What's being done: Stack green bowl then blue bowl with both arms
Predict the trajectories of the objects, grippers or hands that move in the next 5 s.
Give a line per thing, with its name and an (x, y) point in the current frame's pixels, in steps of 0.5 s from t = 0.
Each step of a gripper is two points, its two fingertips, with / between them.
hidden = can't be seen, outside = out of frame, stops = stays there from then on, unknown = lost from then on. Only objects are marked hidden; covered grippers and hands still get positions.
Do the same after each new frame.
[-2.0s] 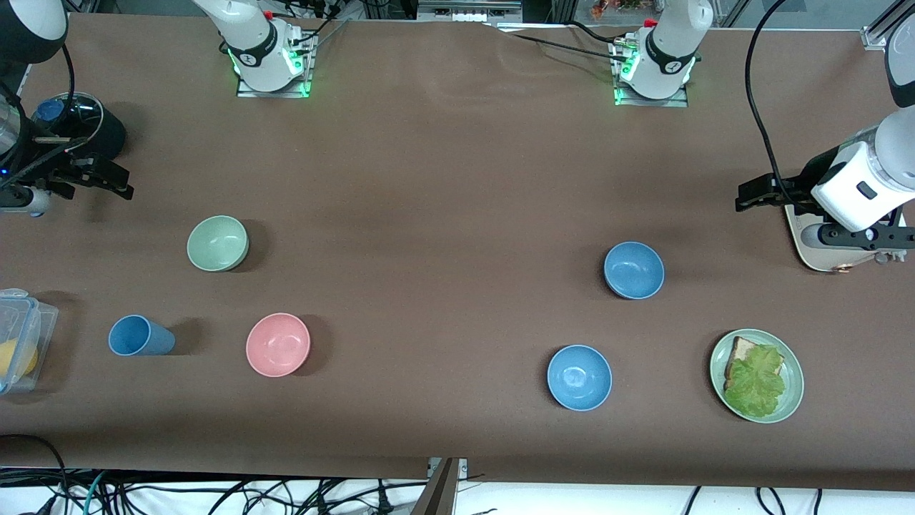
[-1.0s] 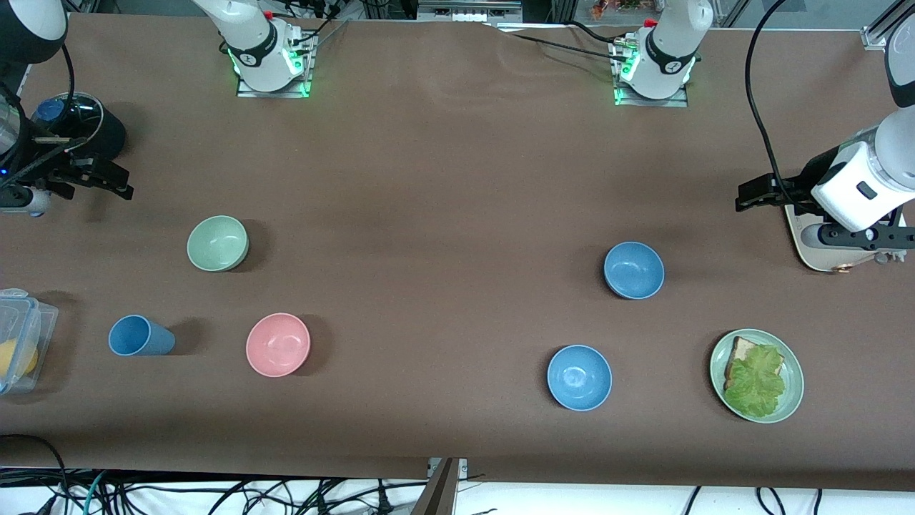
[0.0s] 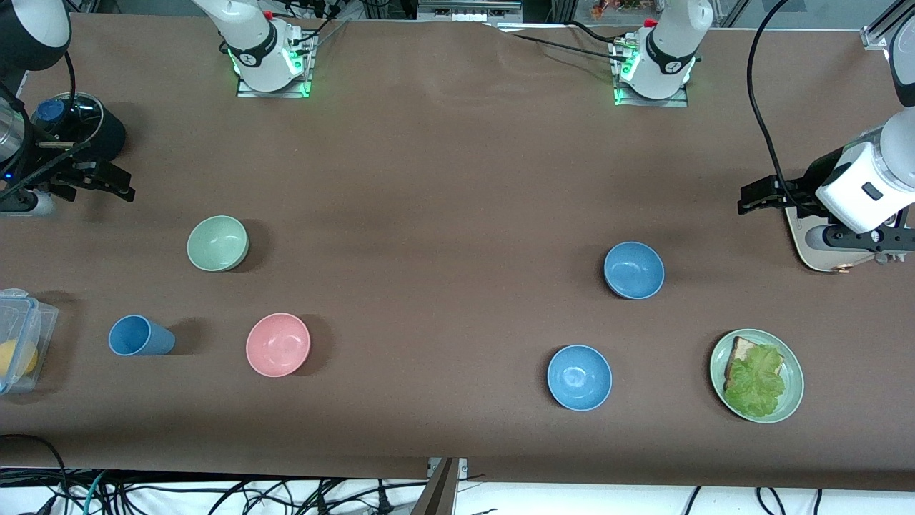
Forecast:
green bowl: (217, 243) (217, 243) (217, 243) (217, 243) (217, 243) (218, 243) (219, 243) (230, 231) (321, 243) (429, 251) (484, 253)
robot's left gripper: (741, 208)/(795, 211) (741, 208)/(795, 211) (741, 208)/(795, 211) (741, 208)/(795, 211) (741, 209)/(795, 212) (741, 209)/(795, 212) (741, 209)/(795, 212) (740, 209)/(794, 212) (737, 211)/(790, 214) (742, 212)/(796, 215) (714, 247)/(763, 249)
robot's right gripper: (76, 196)/(130, 197) (77, 197)/(131, 197) (78, 198)/(131, 199) (93, 199)/(142, 201) (132, 240)/(172, 243) (167, 245)/(203, 247) (193, 241)/(202, 241) (201, 231)/(203, 231) (287, 236)/(289, 237) (415, 245)/(416, 246) (461, 237)/(467, 240)

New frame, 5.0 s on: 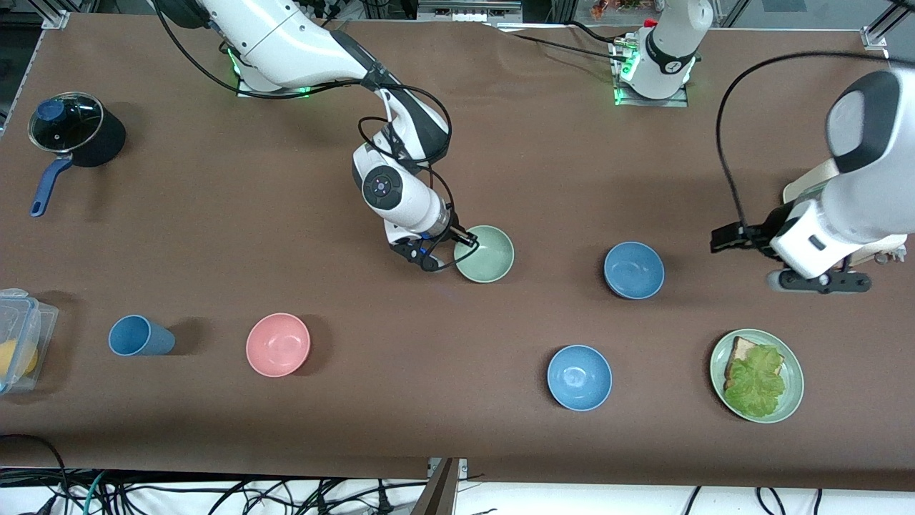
blue bowl: (633, 270) (633, 270) (633, 270) (633, 270) (593, 265) (544, 257) (495, 250) (485, 250) stops
robot's left gripper: (713, 247)/(762, 250) (667, 277)/(709, 279) (647, 285)/(685, 288) (645, 281)/(668, 283) (653, 277)/(655, 277) (596, 268)/(598, 268) (517, 252)/(519, 252) (511, 256)/(513, 256) (501, 259)/(527, 263) (559, 262)/(604, 265) (694, 236)/(742, 230)
robot's right gripper: (460, 237)/(467, 241) (420, 244)/(450, 261) (257, 249)/(297, 264) (101, 230)/(154, 231) (100, 216)/(151, 215) (74, 184)/(129, 184) (74, 186)/(128, 187) (77, 184)/(130, 185) (73, 185)/(126, 188) stops

